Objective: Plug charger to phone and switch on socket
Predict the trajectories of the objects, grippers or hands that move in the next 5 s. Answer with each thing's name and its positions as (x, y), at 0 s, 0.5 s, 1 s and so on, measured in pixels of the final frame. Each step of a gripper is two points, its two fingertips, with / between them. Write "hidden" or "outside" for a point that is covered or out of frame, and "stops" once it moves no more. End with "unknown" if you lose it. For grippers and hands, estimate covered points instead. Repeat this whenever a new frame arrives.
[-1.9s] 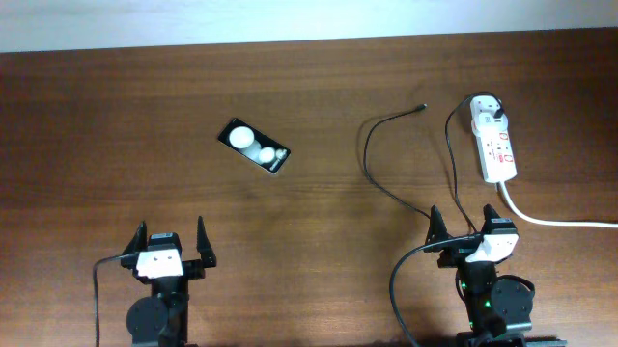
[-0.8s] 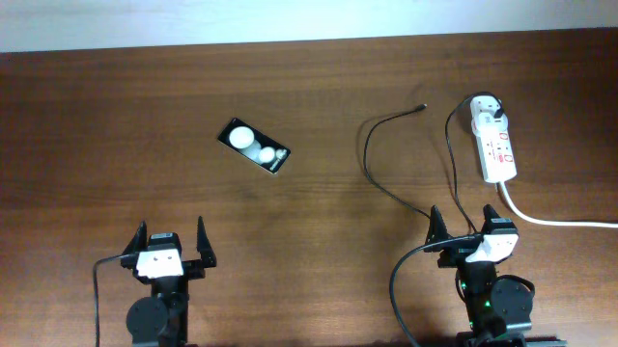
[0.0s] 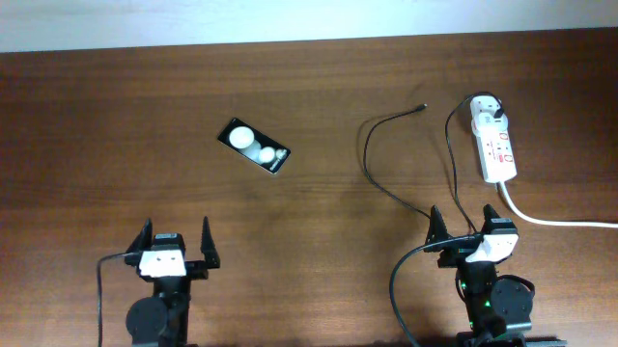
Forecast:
robot's left gripper: (151, 222)/(203, 219) (159, 220)/(214, 225) (158, 226)/(214, 231) (166, 199)/(219, 204) (203, 190)/(247, 197) (198, 167)/(246, 152) (200, 153)/(245, 136) (204, 130)/(248, 110) (211, 134)/(251, 113) (230, 149)/(263, 123) (236, 155)/(266, 130)

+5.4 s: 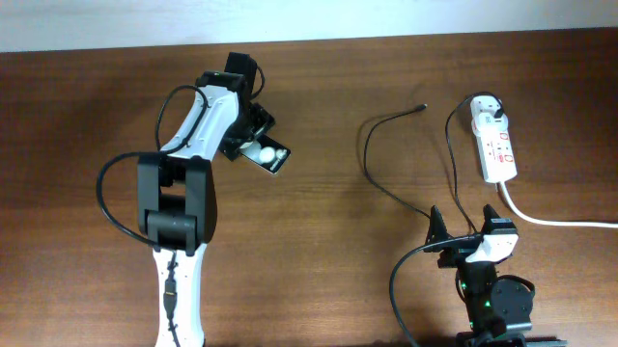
black smartphone: (254, 146) (255, 153) (252, 155) (249, 156) (249, 156) (250, 156) (250, 155) (250, 155) (238, 131) (218, 101) (235, 197)
robot's left gripper: (239, 156)/(265, 133) (238, 155)/(272, 143) (235, 158)/(270, 151) (231, 161)/(270, 164) (232, 161)/(271, 150) (235, 160)/(268, 151) (233, 162)/(268, 155) (237, 161)/(267, 155) (224, 137)/(257, 131) (198, 107)/(240, 102) (218, 201)/(254, 195)

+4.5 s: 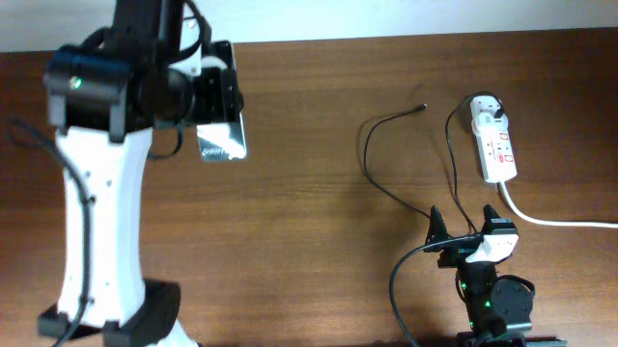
black smartphone: (218, 101) (235, 197) (302, 216) (309, 215) (309, 211) (302, 202) (295, 198) (288, 193) (284, 191) stops
robot's left gripper: (198, 107)/(240, 102) (218, 201)/(254, 195) (291, 224)/(311, 203) (300, 228)/(315, 193) (301, 224)/(315, 191) (291, 210)/(311, 192) (282, 209)/(305, 194) (272, 200)/(297, 186) (269, 202)/(292, 178) (277, 207)/(292, 174) (277, 207)/(292, 174)
robot's right gripper: (434, 207)/(484, 206) (434, 207)/(484, 206) (434, 207)/(484, 206) (434, 207)/(484, 206) (434, 207)/(484, 206) (434, 207)/(484, 206) (415, 214)/(455, 206) (399, 226)/(417, 223) (410, 224)/(442, 231) (366, 209)/(393, 188) (297, 195)/(321, 196)

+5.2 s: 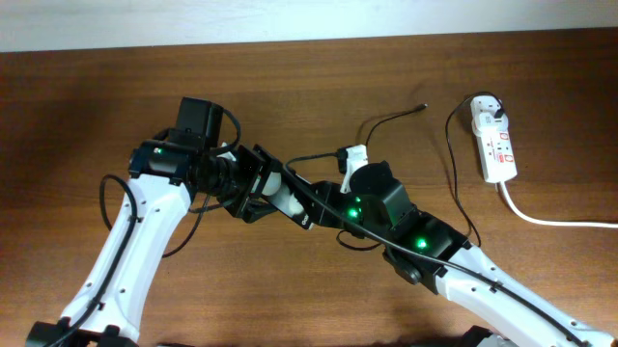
black smartphone: (283, 194) (312, 205) (334, 210) (308, 218) (298, 222) (302, 207) (301, 204) (300, 201) (299, 208) (298, 225) (313, 200)
robot's left gripper: (277, 207)/(292, 173) (261, 201)/(283, 161) (210, 246)/(251, 240) (288, 251)/(287, 209) (292, 220)/(287, 196) (291, 212)/(288, 200) (288, 201)/(285, 193) (291, 192)/(289, 187) (294, 198)/(294, 197) (288, 224)/(289, 224) (314, 185)/(314, 185)
robot's right gripper: (297, 192)/(303, 193) (326, 207)/(326, 207) (351, 213)/(351, 213) (317, 211)/(318, 211) (313, 225)/(313, 226) (315, 207)/(315, 208) (314, 206)/(314, 207) (313, 204)/(313, 205) (313, 201)/(315, 211) (374, 246)/(397, 257) (382, 240)/(425, 260)

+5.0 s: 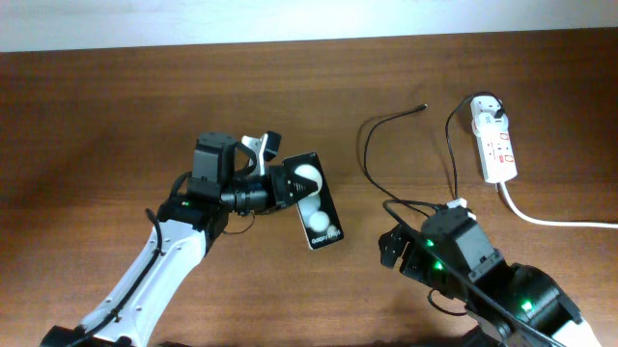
black smartphone: (313, 200) (308, 210) (306, 208) (306, 208) (305, 210) (305, 210) (307, 212) (320, 195) (331, 176) stops
black charger cable: (425, 173) (425, 173) (427, 174) (435, 191) (434, 188) (433, 187) (438, 195) (433, 219) (426, 241) stops
robot's left gripper: (314, 185)/(314, 185) (310, 197)/(310, 197) (307, 195)/(307, 195) (306, 195)/(307, 195) (306, 197)/(306, 197) (306, 198)/(306, 198) (307, 198)/(307, 198) (334, 166)/(334, 166) stops
robot's right gripper: (382, 240)/(425, 260) (376, 123)/(418, 149) (372, 140)/(383, 147) (353, 198)/(386, 200) (394, 153)/(427, 170) (403, 156)/(410, 160) (385, 171)/(386, 171) (388, 235)/(388, 235) (348, 259)/(348, 259) stops

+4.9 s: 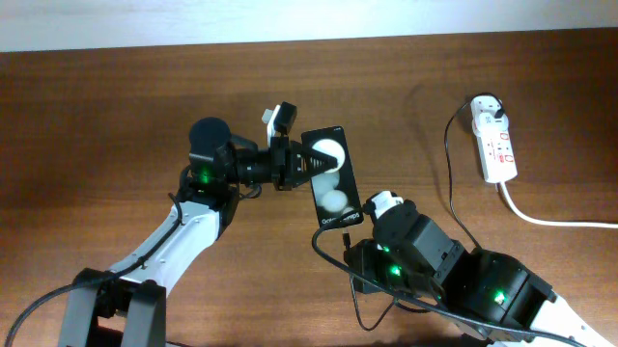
black smartphone: (332, 177) (330, 179) (331, 181) (337, 187) (325, 196) (316, 178) (324, 188) stops
black charger cable: (425, 241) (424, 240) (423, 240) (422, 241) (418, 242) (414, 233) stops
robot's left gripper: (335, 163)/(335, 163) (335, 164)/(335, 163) (337, 166)/(337, 166) (343, 174)/(343, 174) (345, 187)/(345, 187) (316, 184)/(316, 184) (332, 186)/(335, 185) (319, 181)/(350, 170) (254, 153)/(291, 142) (140, 204)/(199, 188) outside
robot's right gripper: (347, 257)/(347, 257) (343, 254)/(343, 254) (341, 251)/(342, 251) (339, 246)/(350, 244) (365, 259)/(416, 252) (347, 271)/(399, 263) (361, 274)/(417, 266) (362, 272)/(418, 264) (362, 272)/(417, 264) (361, 271)/(416, 263) (357, 268)/(413, 260)

